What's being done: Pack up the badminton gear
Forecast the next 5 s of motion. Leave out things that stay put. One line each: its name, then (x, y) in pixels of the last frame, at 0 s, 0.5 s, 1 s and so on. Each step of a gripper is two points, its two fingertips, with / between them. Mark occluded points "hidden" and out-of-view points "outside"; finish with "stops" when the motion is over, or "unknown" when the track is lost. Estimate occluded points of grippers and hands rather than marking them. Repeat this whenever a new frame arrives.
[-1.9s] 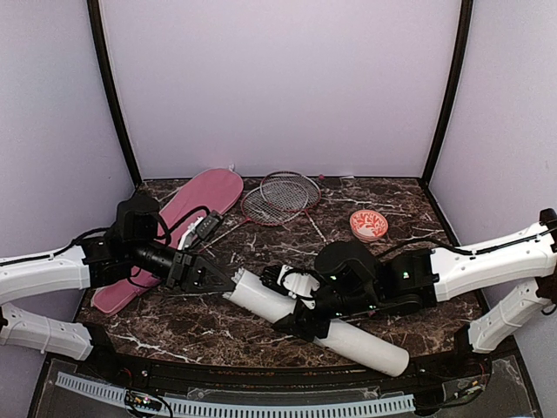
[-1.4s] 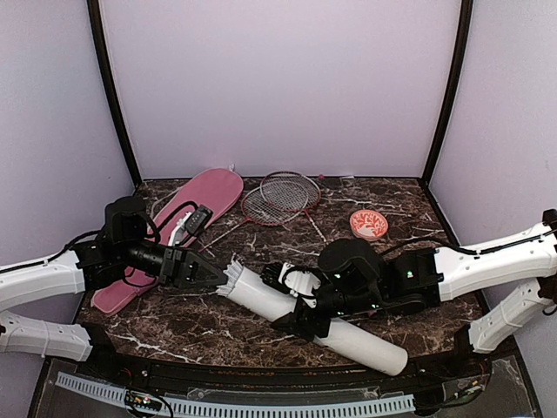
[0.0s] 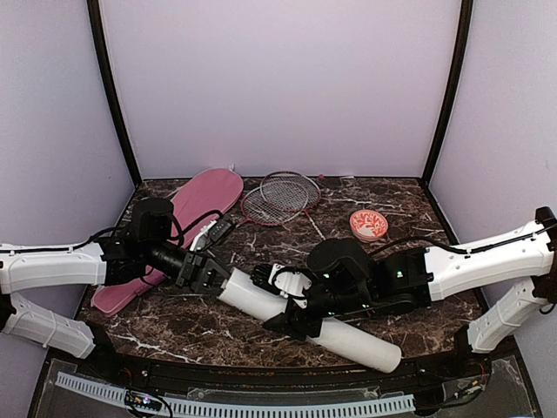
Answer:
white shuttlecock tube: (311, 321) (312, 320) (313, 319) (318, 313) (303, 289) (283, 263) (282, 254) (281, 258) (278, 266) (260, 273) (247, 281)
robot's left gripper: (241, 291)/(241, 291) (243, 286)/(241, 288) (215, 249)/(218, 259) (187, 209)/(199, 220) (192, 226)/(204, 236) (248, 264)/(261, 281) (278, 261)/(293, 280) (285, 266)/(296, 278) (275, 271)/(286, 283) (252, 277)/(262, 294) (237, 285)/(244, 305)
robot's right gripper: (264, 327)/(272, 299) (264, 324)/(273, 296) (268, 319)/(278, 292) (272, 307)/(285, 283) (267, 264)/(287, 248) (251, 214)/(276, 208) (253, 213)/(279, 207) (262, 215)/(290, 211) (267, 205)/(306, 201) (295, 190)/(325, 187) (325, 195)/(344, 199)

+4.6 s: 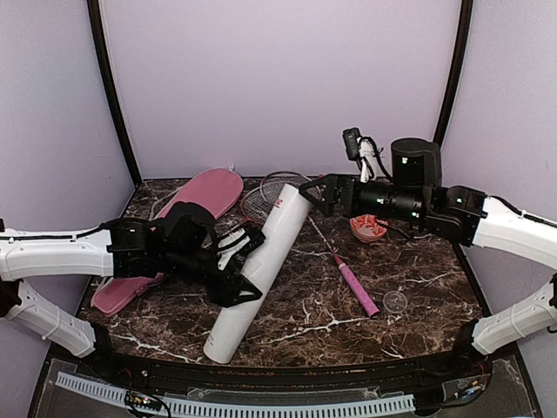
white shuttlecock tube: (258, 274) (246, 282) (245, 285) (246, 288) (247, 290) (247, 291) (239, 292) (226, 291) (220, 291) stops
robot's left gripper: (250, 278)/(260, 295) (236, 284)/(242, 305) (236, 287)/(241, 308) (236, 290)/(241, 311) (241, 285)/(249, 318) (271, 277)/(279, 303) (269, 278)/(276, 300) (243, 276)/(250, 298) stops
robot's right gripper: (300, 190)/(328, 188) (325, 205)/(343, 208) (318, 235)/(327, 236) (311, 244)/(315, 243) (311, 248)/(311, 248) (310, 248)/(311, 248) (315, 246)/(326, 243) (368, 267)/(389, 270) (405, 298)/(416, 303) (406, 300)/(411, 301) (407, 300)/(409, 301)

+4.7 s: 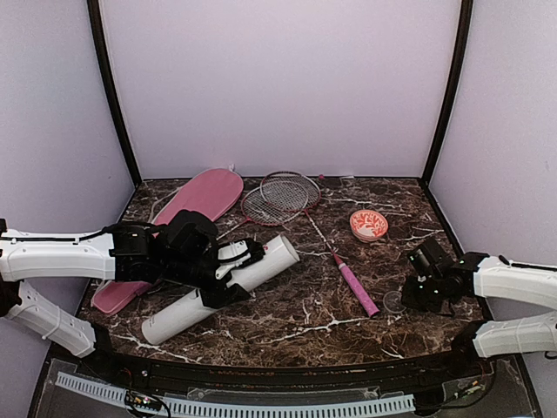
clear round tube lid: (395, 302) (396, 300) (394, 295) (388, 286) (365, 277) (329, 264) (312, 262) (305, 265) (302, 268) (301, 271) (300, 273)
robot's left gripper: (241, 276)/(249, 297) (241, 276)/(249, 298) (241, 276)/(249, 298) (241, 276)/(249, 298) (242, 278)/(249, 300) (244, 282)/(251, 305) (245, 284)/(251, 308) (246, 286)/(252, 311) stops
robot's right gripper: (407, 300)/(410, 301) (407, 300)/(409, 301) (407, 300)/(408, 301) (407, 292)/(408, 292) (378, 280)/(379, 280) (340, 262)/(340, 262) (324, 260)/(324, 260) (315, 262)/(316, 262) (311, 267)/(311, 267) (308, 273)/(308, 273) (306, 274)/(306, 274)

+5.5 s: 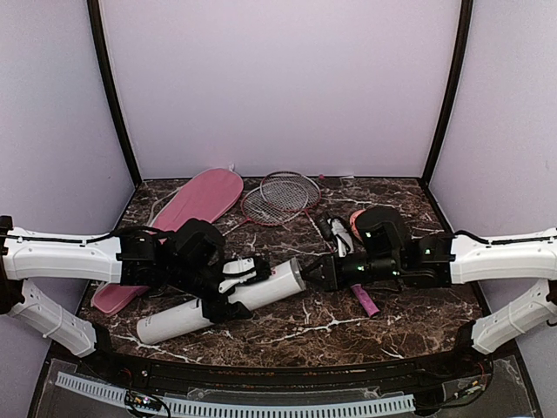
white shuttlecock tube: (220, 301) (217, 302) (213, 303) (211, 304) (211, 303) (211, 302) (208, 303) (204, 306) (203, 305) (210, 299) (214, 295)
clear round tube lid: (298, 273) (296, 275) (294, 277) (292, 278) (290, 275) (289, 274) (287, 276) (284, 280) hidden (287, 265) (291, 260)
robot's left gripper: (246, 290)/(251, 315) (244, 290)/(249, 315) (241, 289)/(247, 314) (237, 291)/(243, 316) (237, 290)/(244, 315) (239, 290)/(245, 315) (239, 292)/(245, 316) (233, 295)/(239, 319) (231, 297)/(237, 320) (239, 284)/(246, 308) (242, 280)/(249, 304)
robot's right gripper: (301, 276)/(302, 276) (298, 278)/(298, 278) (297, 279)/(297, 279) (292, 281)/(292, 281) (294, 277)/(294, 277) (295, 275)/(295, 275) (289, 279)/(290, 279) (283, 284)/(284, 284) (282, 286)/(283, 286) (292, 269)/(292, 269) (300, 257)/(301, 257)

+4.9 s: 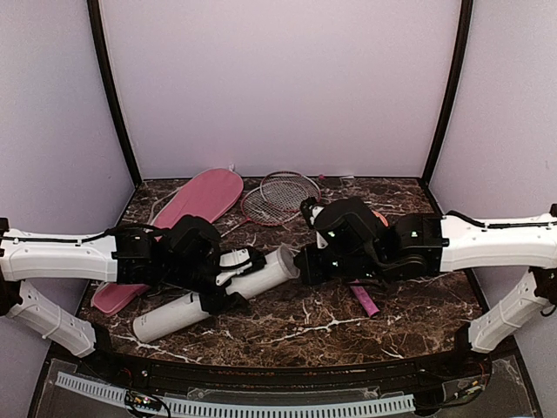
clear round tube lid: (288, 261) (296, 259) (298, 259) (299, 261) (300, 263) (297, 265) stops
robot's right gripper: (296, 261)/(296, 261) (310, 257)/(310, 257) (311, 256)/(312, 256) (316, 257)/(316, 257) (312, 260)/(312, 260) (305, 262)/(305, 261) (298, 266)/(299, 266) (297, 266)/(299, 266) (293, 270)/(299, 268) (295, 264)/(304, 262) (290, 261)/(300, 260)

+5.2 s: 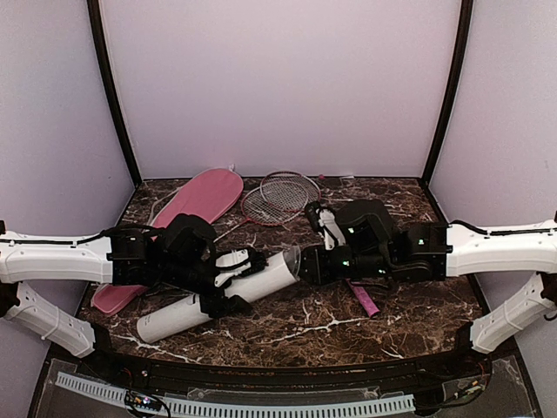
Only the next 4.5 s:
robot's right gripper: (288, 266)/(298, 265) (292, 258)/(303, 257) (288, 260)/(294, 260) (290, 261)/(297, 261) (302, 255)/(312, 255) (302, 253)/(312, 253) (300, 255)/(304, 255) (297, 259)/(302, 259) (294, 263)/(299, 263) (296, 267)/(296, 267)

